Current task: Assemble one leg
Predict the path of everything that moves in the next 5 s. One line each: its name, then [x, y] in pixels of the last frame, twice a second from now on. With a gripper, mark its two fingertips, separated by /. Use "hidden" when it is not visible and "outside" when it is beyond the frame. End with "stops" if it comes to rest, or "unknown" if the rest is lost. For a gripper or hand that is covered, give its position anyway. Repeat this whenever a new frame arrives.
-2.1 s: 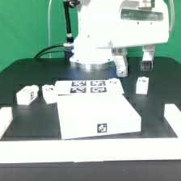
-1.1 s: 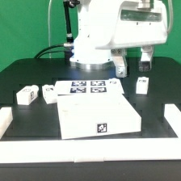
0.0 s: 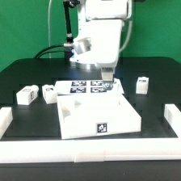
white square tabletop: [97, 115] [97, 115] [97, 115] [97, 115] [97, 115] [97, 115] [96, 117] [97, 117] [126, 117] [133, 121] [131, 124]
gripper: [108, 90]/[107, 84] [115, 94]/[106, 88] [110, 93]/[103, 88] [93, 99]/[89, 91] [94, 107]/[89, 98] [93, 106]/[90, 100] [91, 103]/[91, 103] [95, 103]/[95, 103] [126, 105]/[126, 104] [123, 110]/[123, 109] [123, 112]/[121, 108]

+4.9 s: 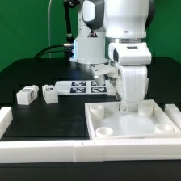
gripper: [123, 111]/[121, 109] [125, 115]/[119, 106] [125, 115]/[119, 106] [127, 95]/[123, 89] [125, 91]/[124, 85] [114, 89]/[131, 84] [112, 87]/[138, 85] [114, 87]/[140, 86] [130, 83]/[154, 82] [126, 81]/[150, 81] [126, 80]/[149, 81]

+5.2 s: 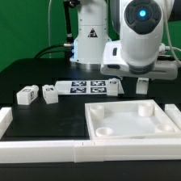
white table leg: [143, 85] [143, 85] [143, 85] [143, 85] [142, 82] [141, 77] [141, 73] [142, 71] [153, 63] [156, 68] [155, 75]
gripper: [126, 79]/[149, 81] [133, 79]/[156, 80] [129, 85]/[152, 86] [130, 84]/[153, 85] [136, 85]/[146, 86] [136, 85]/[146, 85] [134, 68]/[145, 69] [136, 72]/[147, 71] [147, 63]/[160, 62] [148, 66]/[160, 64] [147, 70]/[160, 68]

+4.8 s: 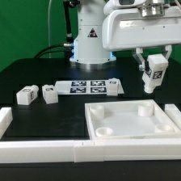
white square tabletop: [131, 124] [131, 124] [131, 124] [131, 124] [131, 124] [130, 123] [126, 123] stops
white table leg: [155, 73] [154, 78] [161, 88] [166, 95] [169, 101] [169, 107] [164, 108] stops
gripper: [147, 70]/[160, 68] [146, 77]/[159, 75] [156, 87]/[169, 86] [158, 90]/[171, 90] [162, 98]/[175, 97] [161, 103]/[174, 102] [155, 104]/[168, 103] [149, 106]/[173, 104] [146, 106]/[175, 103] [145, 94]/[175, 92] [150, 101]/[179, 94]

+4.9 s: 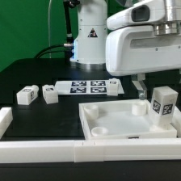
white square tabletop: [126, 123] [126, 123] [126, 123] [131, 122] [135, 121] [136, 122] stops
white table leg: [163, 108] [163, 108] [163, 108] [166, 107] [168, 107] [169, 107] [170, 107] [170, 107] [170, 108] stops
gripper: [149, 100]/[179, 94] [150, 106]/[179, 98] [158, 104]/[171, 100] [158, 102]/[175, 102] [162, 99]/[178, 102] [161, 97]/[179, 105] [152, 98]/outside [156, 105]/outside [161, 106]/outside [167, 104]/[179, 101] [161, 103]/[179, 103]

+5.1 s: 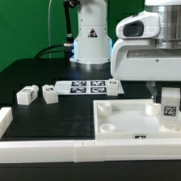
gripper: [161, 103]/[178, 104] [161, 102]/[174, 107] [161, 101]/[175, 108] [150, 102]/outside [150, 105]/outside [156, 106]/[179, 103] [159, 105]/[176, 104] [161, 104]/[177, 107] [166, 103]/[175, 108] [161, 101]/outside [154, 104]/outside

